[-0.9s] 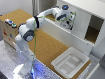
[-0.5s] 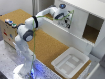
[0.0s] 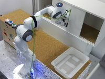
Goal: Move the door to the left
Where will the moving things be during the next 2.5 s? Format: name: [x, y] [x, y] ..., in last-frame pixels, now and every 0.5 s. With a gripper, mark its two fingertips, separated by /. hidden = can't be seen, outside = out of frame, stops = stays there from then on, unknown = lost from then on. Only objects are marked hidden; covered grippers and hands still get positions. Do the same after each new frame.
white sliding cabinet door: [67, 17] [64, 16] [61, 14] [59, 13] [57, 12] [55, 11]
gripper: [65, 20]/[63, 19] [62, 18]/[60, 18] [59, 17]/[57, 16] [57, 15]/[55, 15] [55, 15]/[53, 14] [53, 14]/[51, 13]

